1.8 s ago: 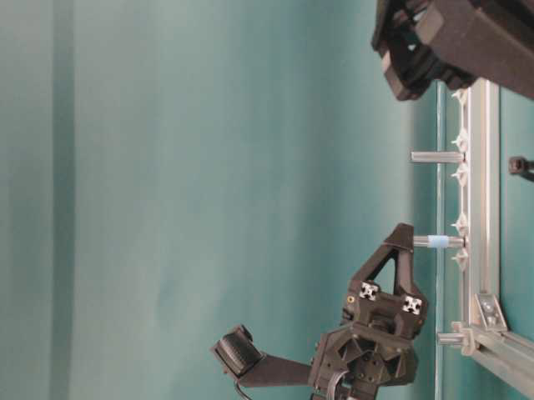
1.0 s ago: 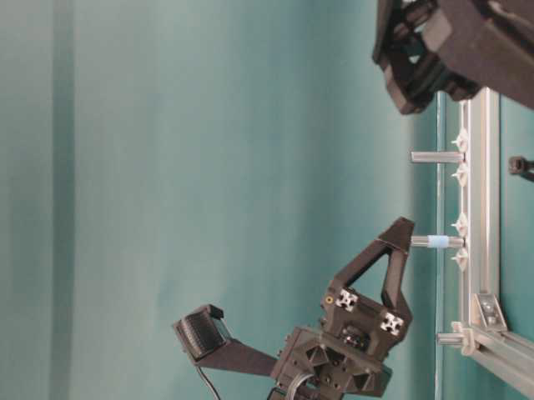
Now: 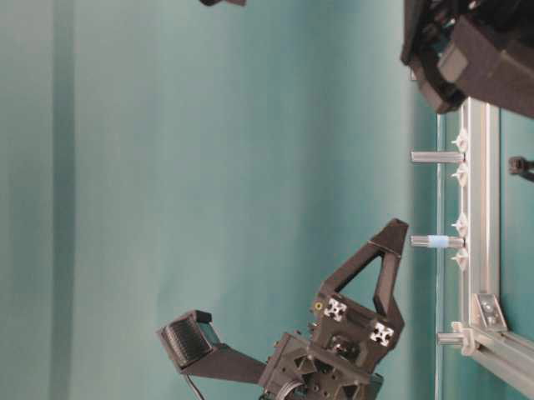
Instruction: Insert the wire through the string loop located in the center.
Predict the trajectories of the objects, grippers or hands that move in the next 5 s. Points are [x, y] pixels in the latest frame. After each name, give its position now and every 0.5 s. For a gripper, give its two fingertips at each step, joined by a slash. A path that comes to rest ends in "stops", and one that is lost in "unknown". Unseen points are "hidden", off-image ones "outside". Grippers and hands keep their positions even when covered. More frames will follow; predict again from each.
left gripper: [402, 221]/[400, 221] [409, 229]/[408, 229] [417, 236]/[416, 235] stops

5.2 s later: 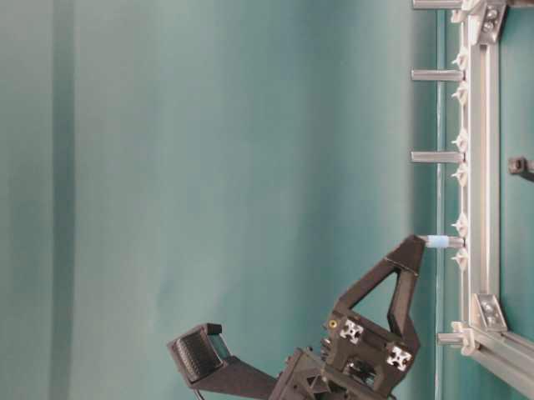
left gripper: [419, 238]/[417, 237] [419, 238]/[417, 237] [419, 238]/[417, 237] [419, 238]/[417, 237] [418, 238]/[416, 237] [400, 242]/[399, 241] [397, 249]/[396, 248] [424, 240]/[420, 239] [462, 245]/[458, 236] [503, 254]/[499, 233] outside

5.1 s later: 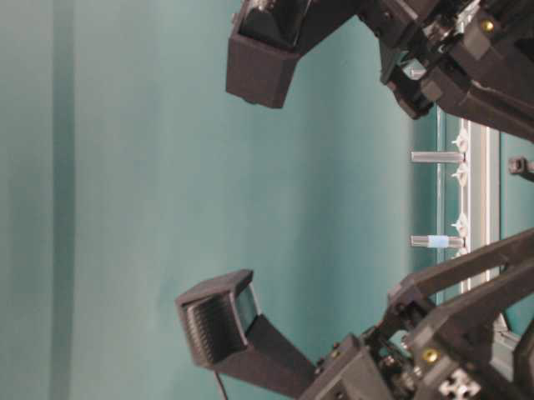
black zip tie loop: [522, 168] [522, 168] [522, 168] [522, 168] [522, 168] [522, 168] [522, 168] [522, 169] [523, 173] [527, 175] [527, 177]
right gripper: outside outside outside outside outside outside [532, 133]/[532, 42] [532, 126]/[532, 37] stops

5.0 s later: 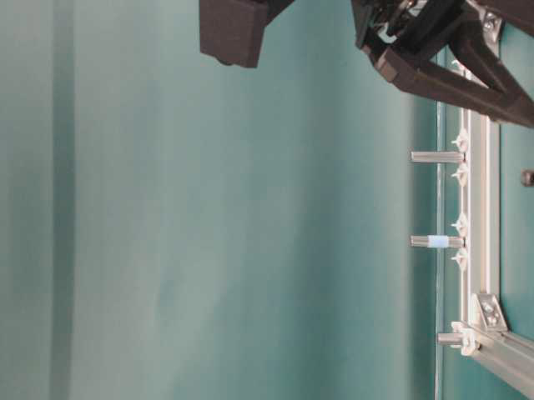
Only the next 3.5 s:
right gripper: [532, 123]/[532, 33] [532, 123]/[532, 33] [532, 122]/[532, 33] [532, 120]/[532, 32] [532, 119]/[532, 32] [531, 124]/[532, 38] [443, 125]/[503, 81] [418, 103]/[469, 60]

